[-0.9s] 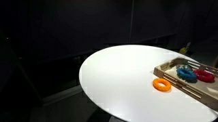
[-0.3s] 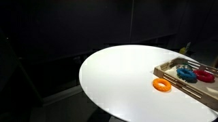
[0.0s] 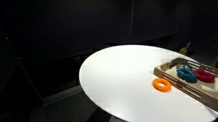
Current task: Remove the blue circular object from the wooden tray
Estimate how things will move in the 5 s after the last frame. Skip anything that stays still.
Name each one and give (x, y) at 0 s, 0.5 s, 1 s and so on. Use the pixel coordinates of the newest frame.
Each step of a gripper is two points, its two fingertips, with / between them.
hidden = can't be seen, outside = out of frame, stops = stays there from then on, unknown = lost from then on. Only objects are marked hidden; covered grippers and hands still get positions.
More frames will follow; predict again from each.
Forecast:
blue ring: (186, 74) (186, 74) (186, 74) (186, 74) (186, 74) (186, 74) (186, 74) (186, 74) (185, 73) (182, 68) (174, 63)
black robot gripper: outside outside (207, 55)/(209, 50) (205, 57)/(206, 52) (203, 59)/(203, 53) (195, 65)/(193, 56) (188, 71)/(187, 62) (186, 76)/(186, 69) (184, 77)/(185, 72) (181, 73)/(182, 69) (173, 68)/(175, 64)

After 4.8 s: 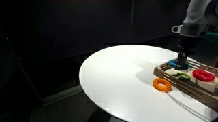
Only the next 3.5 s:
blue ring: (178, 65) (167, 61) (163, 68) (160, 76) (157, 83) stops
black robot gripper: (177, 70)/(179, 66) (166, 66)/(168, 62) (164, 73)/(165, 68) (162, 81)/(162, 75) (161, 86)/(161, 80) (167, 76)/(167, 70) (173, 66)/(174, 60) (176, 61)/(177, 54)

